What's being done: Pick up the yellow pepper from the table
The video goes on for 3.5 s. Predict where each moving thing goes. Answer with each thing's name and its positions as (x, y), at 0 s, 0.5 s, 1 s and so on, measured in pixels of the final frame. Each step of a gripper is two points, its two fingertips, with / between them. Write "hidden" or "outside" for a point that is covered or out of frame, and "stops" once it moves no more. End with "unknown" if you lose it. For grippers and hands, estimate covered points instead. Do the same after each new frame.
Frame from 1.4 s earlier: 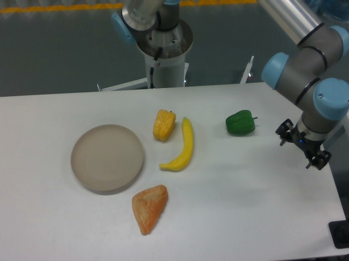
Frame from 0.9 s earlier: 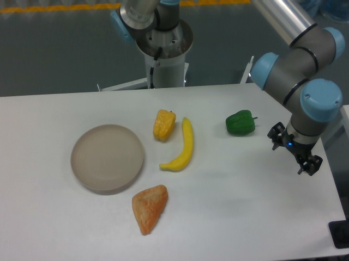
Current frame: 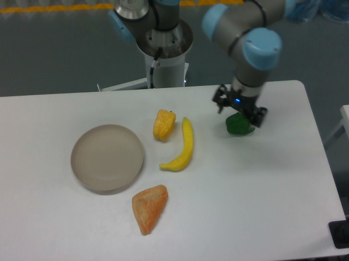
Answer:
yellow pepper: (164, 125) (164, 125) (164, 125) (164, 125) (164, 126) (187, 125) (237, 132) (270, 155)
gripper: (253, 128)/(227, 113) (206, 120)/(179, 110) (183, 125)/(158, 115) (176, 129)/(152, 119) (166, 127)/(160, 124) (183, 126)/(179, 125) (245, 126)/(240, 125) (275, 159)/(270, 156)

